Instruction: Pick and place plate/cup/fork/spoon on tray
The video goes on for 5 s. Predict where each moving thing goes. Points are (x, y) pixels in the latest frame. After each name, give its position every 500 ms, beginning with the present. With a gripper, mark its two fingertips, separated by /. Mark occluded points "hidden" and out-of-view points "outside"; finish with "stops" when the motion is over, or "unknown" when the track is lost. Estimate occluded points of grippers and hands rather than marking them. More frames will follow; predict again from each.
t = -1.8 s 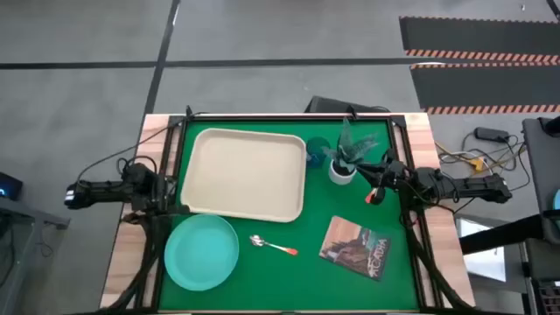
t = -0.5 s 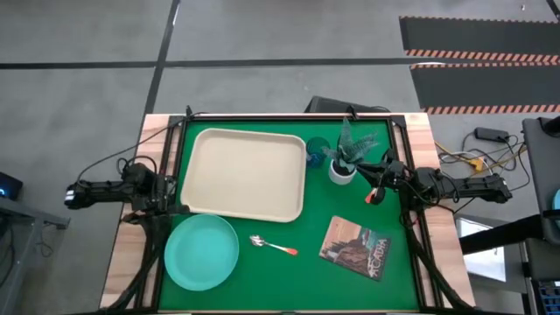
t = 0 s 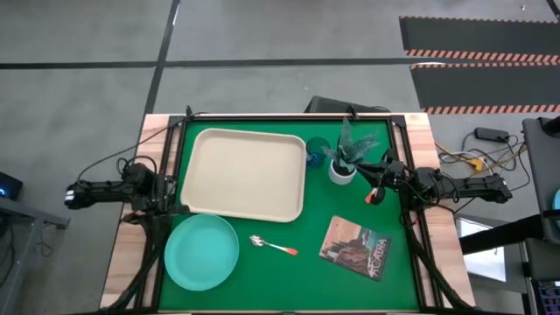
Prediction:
robot's left gripper: (157, 245)/(153, 246) (157, 245)/(153, 246) (161, 242)/(158, 243) (213, 190)/(211, 194) (204, 183)/(202, 187) (197, 185)/(194, 188) (189, 187)/(186, 191) stops
robot's right gripper: (353, 171)/(354, 168) (353, 171)/(354, 169) (356, 166)/(356, 164) (357, 163)/(357, 161) (330, 158)/(331, 155) (284, 170)/(285, 167) (252, 186)/(252, 183) (230, 196)/(231, 194) (219, 217)/(219, 214) (231, 229)/(231, 227) (230, 231)/(233, 222)

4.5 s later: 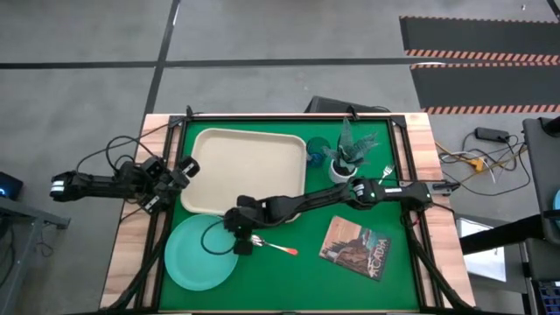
teal plate: (201, 252) (201, 253) (201, 254) (201, 255) (208, 245) (214, 235) (219, 223) (221, 199) (223, 175) stops
robot's left gripper: (191, 188)/(188, 191) (192, 188)/(188, 191) (192, 188)/(188, 191) (192, 188)/(188, 191) (192, 188)/(188, 191) (189, 187)/(185, 190) (185, 186)/(182, 190) (184, 186)/(181, 189) (187, 186)/(183, 190) (232, 172)/(232, 175) (245, 179)/(246, 181)
robot's right gripper: (231, 229)/(231, 227) (230, 231)/(233, 222) (230, 236)/(233, 226) (228, 233)/(229, 228) (225, 231)/(225, 230) (220, 225)/(220, 225) (224, 175)/(224, 175) (235, 132)/(235, 132) (233, 145)/(234, 145) (260, 183)/(260, 183) (279, 218)/(279, 217)

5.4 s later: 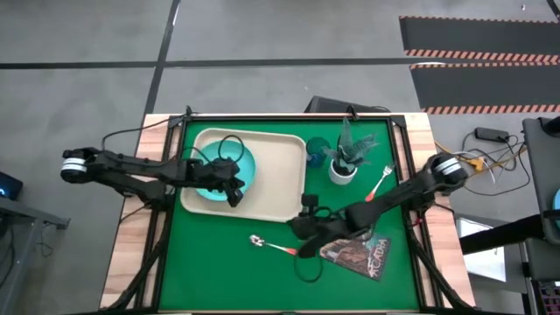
robot's left gripper: (244, 185)/(245, 185) (239, 180)/(239, 180) (240, 181)/(240, 181) (247, 169)/(247, 169) stops
robot's right gripper: (286, 223)/(286, 223) (305, 214)/(305, 214) (307, 214)/(307, 213) (302, 213)/(302, 213) (284, 203)/(284, 203) (285, 170)/(285, 170) (303, 148)/(303, 148) (307, 149)/(308, 147) (305, 153)/(311, 145) (307, 158)/(313, 150) (312, 158)/(314, 155)

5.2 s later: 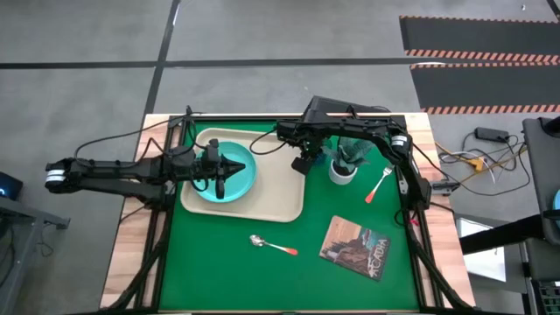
blue translucent cup: (317, 152) hidden hidden hidden hidden hidden hidden (290, 148) stops
robot's left gripper: (245, 166)/(245, 166) (245, 166)/(245, 166) (235, 151)/(235, 151) (226, 147)/(226, 147) (225, 147)/(225, 147) (225, 147)/(225, 147) (225, 147)/(225, 147) (226, 148)/(226, 148) (234, 160)/(234, 160) (248, 172)/(248, 172) (262, 201)/(262, 201)
robot's right gripper: (313, 156)/(313, 156) (310, 150)/(310, 150) (300, 157)/(300, 157) (287, 158)/(287, 157) (290, 158)/(290, 157) (285, 154)/(285, 154) (284, 156)/(285, 153) (282, 159)/(285, 152) (284, 194)/(285, 188) (289, 216)/(289, 212) (301, 201)/(301, 198)

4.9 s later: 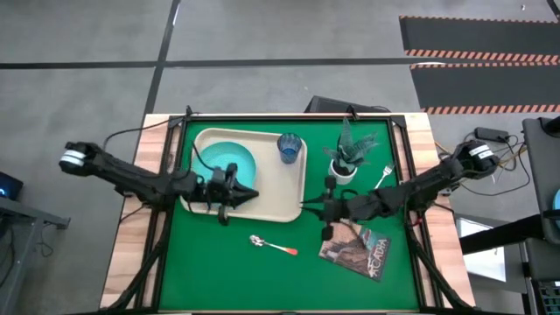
spoon with orange handle: (273, 245) (273, 245) (273, 245) (273, 245) (273, 245) (273, 245) (274, 246) (275, 250) (274, 249) (268, 233) (270, 220)
robot's left gripper: (258, 194)/(258, 194) (280, 222)/(280, 222) (264, 249)/(264, 249) (266, 255)/(266, 256) (275, 244)/(273, 252) (275, 242)/(274, 249) (275, 243)/(274, 249) (274, 246)/(274, 246) (272, 250)/(272, 250) (266, 229)/(266, 229) (269, 219)/(269, 219)
robot's right gripper: (300, 206)/(300, 203) (312, 198)/(312, 196) (321, 194)/(321, 192) (321, 195)/(321, 192) (321, 196)/(321, 193) (321, 196)/(321, 193) (321, 196)/(321, 193) (321, 196)/(321, 193) (321, 196)/(320, 194) (306, 219)/(307, 217) (284, 232)/(285, 227)

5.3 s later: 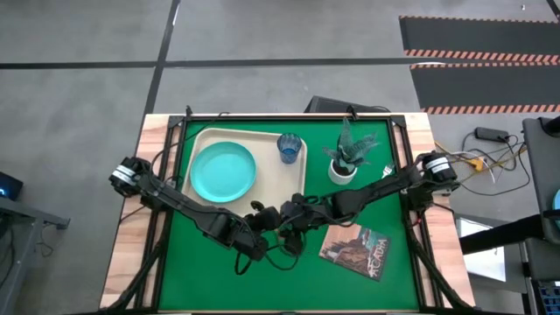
spoon with orange handle: hidden hidden hidden hidden hidden hidden (277, 214) (276, 205) (274, 200) (271, 191) (265, 189)
robot's left gripper: (269, 220)/(269, 220) (270, 219)/(270, 219) (273, 220)/(273, 220) (277, 225)/(277, 225) (277, 224)/(277, 224) (279, 223)/(275, 224) (276, 204)/(272, 206) (259, 193)/(260, 199) (265, 203)/(268, 209) (262, 205)/(264, 212) (252, 203)/(254, 210)
robot's right gripper: (275, 234)/(277, 224) (271, 234)/(273, 222) (274, 233)/(275, 223) (275, 231)/(274, 226) (272, 232)/(272, 232) (272, 231)/(272, 231) (270, 220)/(270, 220) (269, 207)/(269, 207) (268, 205)/(269, 205) (264, 189)/(264, 189) (256, 186)/(256, 186)

